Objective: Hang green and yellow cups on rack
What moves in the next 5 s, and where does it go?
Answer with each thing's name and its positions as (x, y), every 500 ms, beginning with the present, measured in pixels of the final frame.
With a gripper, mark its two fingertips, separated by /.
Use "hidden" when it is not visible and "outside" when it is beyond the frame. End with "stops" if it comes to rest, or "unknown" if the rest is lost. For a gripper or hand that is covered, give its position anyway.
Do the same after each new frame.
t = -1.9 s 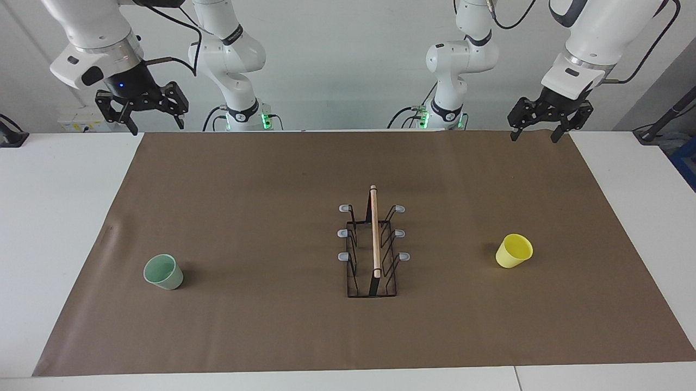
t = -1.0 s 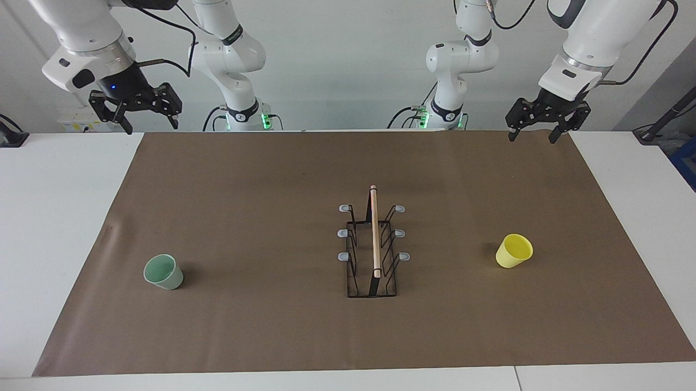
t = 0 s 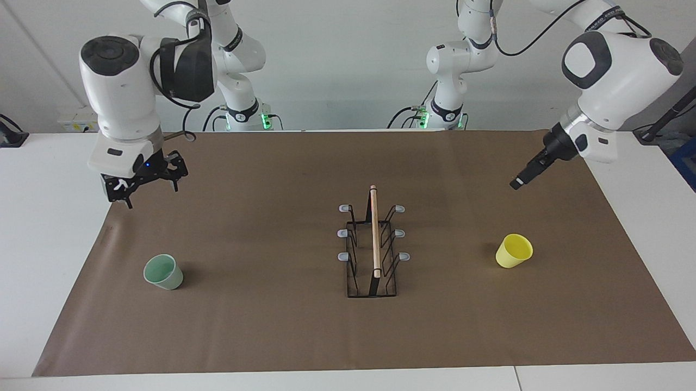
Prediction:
green cup: (163, 272) (163, 272) (163, 272) (163, 272) (163, 272) (163, 272) (163, 272) (163, 272) (156, 269) (145, 269) (177, 254)
robot's left gripper: (517, 188)/(531, 172) (557, 225)/(536, 203) (553, 235)/(526, 215) (542, 237)/(515, 217) (533, 243)/(507, 225) (533, 253)/(504, 235) (535, 262)/(506, 244) (535, 267)/(505, 249) (532, 269)/(502, 251) (527, 271)/(498, 253) (520, 272)/(499, 260)
robot's right gripper: (131, 207)/(172, 191) (132, 227)/(161, 201) (139, 236)/(152, 205) (190, 257)/(185, 228) (207, 273)/(200, 245) (199, 280)/(191, 254) (180, 285)/(172, 259) (174, 286)/(167, 261) (159, 288)/(152, 263) (151, 289)/(147, 272) (163, 276)/(165, 258)

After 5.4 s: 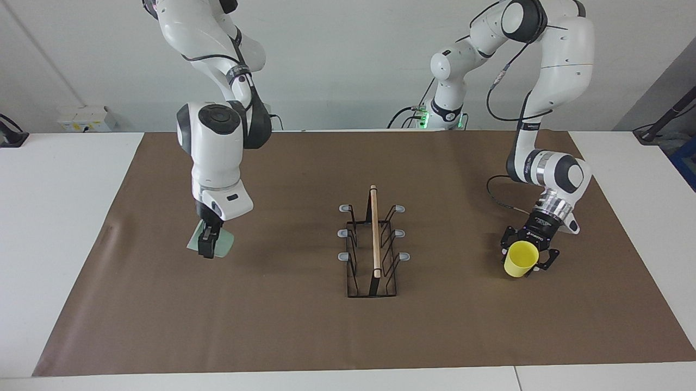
green cup: (210, 239) (251, 223) (274, 210) (284, 203) (280, 194) (283, 190) (319, 191) (335, 197) (345, 198) (348, 198) (348, 205)
yellow cup: (521, 258) (524, 252) (529, 247) (528, 241) (529, 237) (531, 232) (537, 231) (546, 230) (542, 237) (521, 237) (492, 229)
robot's left gripper: (527, 277)/(506, 265) (534, 273)/(515, 260) (537, 267)/(526, 254) (531, 263)/(527, 250) (534, 258)/(531, 245) (534, 252)/(537, 239) (539, 250)/(547, 237) (544, 251)/(555, 236) (550, 256)/(562, 239) (529, 263)/(542, 248) (490, 245)/(509, 232)
robot's right gripper: (209, 257)/(217, 237) (247, 240)/(258, 221) (271, 228)/(287, 207) (285, 224)/(302, 199) (282, 215)/(299, 189) (286, 207)/(302, 183) (315, 207)/(331, 188) (341, 209)/(356, 192) (345, 212)/(359, 195) (350, 210)/(364, 193) (352, 219)/(365, 202)

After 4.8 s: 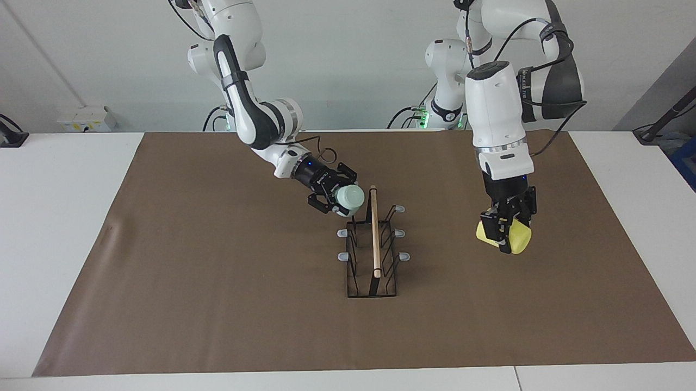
green cup: (348, 200) (348, 213) stops
yellow cup: (505, 234) (471, 221) (463, 215) (446, 204) (443, 199) (441, 194) (434, 191) (420, 196) (420, 199) (412, 200) (405, 200)
robot's left gripper: (508, 251)/(525, 237) (471, 238)/(491, 225) (464, 232)/(484, 219) (448, 220)/(466, 206) (455, 219)/(472, 204) (448, 210)/(463, 195) (440, 205)/(452, 191) (425, 210)/(438, 195) (427, 211)/(439, 197) (416, 211)/(429, 197) (410, 213)/(423, 199)
robot's right gripper: (350, 213)/(364, 196) (351, 225)/(363, 208) (343, 229)/(363, 206) (332, 224)/(354, 203) (279, 245)/(299, 228) (249, 251)/(259, 236) (220, 243)/(220, 225) (204, 219)/(202, 197) (186, 198)/(198, 170) (188, 167)/(215, 142) (191, 150)/(223, 130)

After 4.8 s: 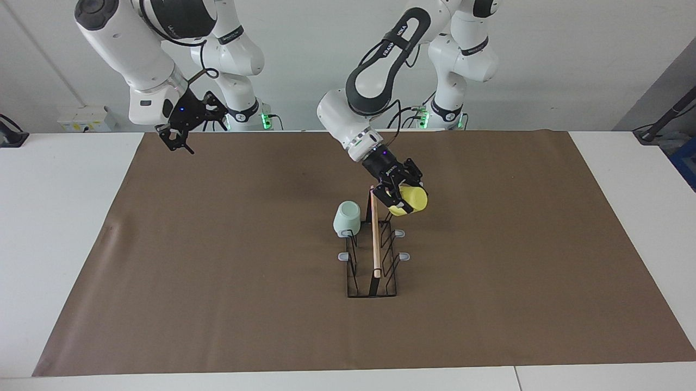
yellow cup: (408, 200) (402, 201) (397, 214) stops
robot's left gripper: (413, 212)/(426, 198) (407, 212)/(421, 198) (400, 212)/(419, 193) (403, 212)/(422, 192) (447, 221)/(468, 198) (494, 232)/(520, 211) (529, 223)/(562, 213) (536, 186)/(573, 186) (523, 158)/(560, 159) (522, 155)/(560, 157) (525, 146)/(563, 149)
robot's right gripper: (193, 151)/(224, 130) (189, 150)/(221, 131) (178, 157)/(216, 146) (171, 172)/(210, 162) (174, 177)/(212, 166) (167, 176)/(206, 166) (145, 163)/(186, 155) (136, 159)/(177, 152) (147, 159)/(187, 151) stops

